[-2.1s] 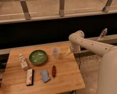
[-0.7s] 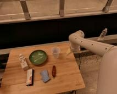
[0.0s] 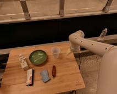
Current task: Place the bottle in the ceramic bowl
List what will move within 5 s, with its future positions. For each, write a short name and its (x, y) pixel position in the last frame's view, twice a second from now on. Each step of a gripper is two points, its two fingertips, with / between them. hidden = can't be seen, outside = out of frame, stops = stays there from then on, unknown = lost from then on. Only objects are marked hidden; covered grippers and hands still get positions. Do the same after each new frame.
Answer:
robot's right gripper: (68, 55)/(78, 52) (66, 54)/(76, 51) (55, 52)/(64, 46) (50, 52)/(59, 45) (49, 52)/(59, 45) (44, 50)/(52, 42) (31, 52)/(38, 41) (31, 52)/(38, 41) (25, 55)/(32, 45) (17, 59)/(22, 49) (18, 60)/(24, 50)

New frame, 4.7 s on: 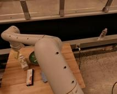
small white labeled bottle: (24, 63) (24, 63) (24, 63) (24, 63) (23, 64) (24, 64) (24, 64) (26, 62) (31, 56) (35, 54) (39, 55)
robot's right gripper: (17, 59)/(23, 48) (18, 61)/(25, 52) (17, 64)/(24, 55) (17, 65)/(24, 56) (17, 65)/(21, 59) (18, 61)/(18, 61) (18, 60)/(18, 59) (20, 58)/(20, 57) (26, 51)/(26, 50) (31, 48)/(31, 48) (36, 51)/(36, 50)

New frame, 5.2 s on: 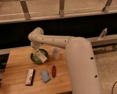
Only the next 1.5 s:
small white labeled bottle: (41, 56) (40, 55) (41, 55) (43, 57)
robot's right gripper: (35, 50)/(36, 50) (34, 52)/(36, 48) (32, 54)/(38, 46) (32, 55)/(38, 45)

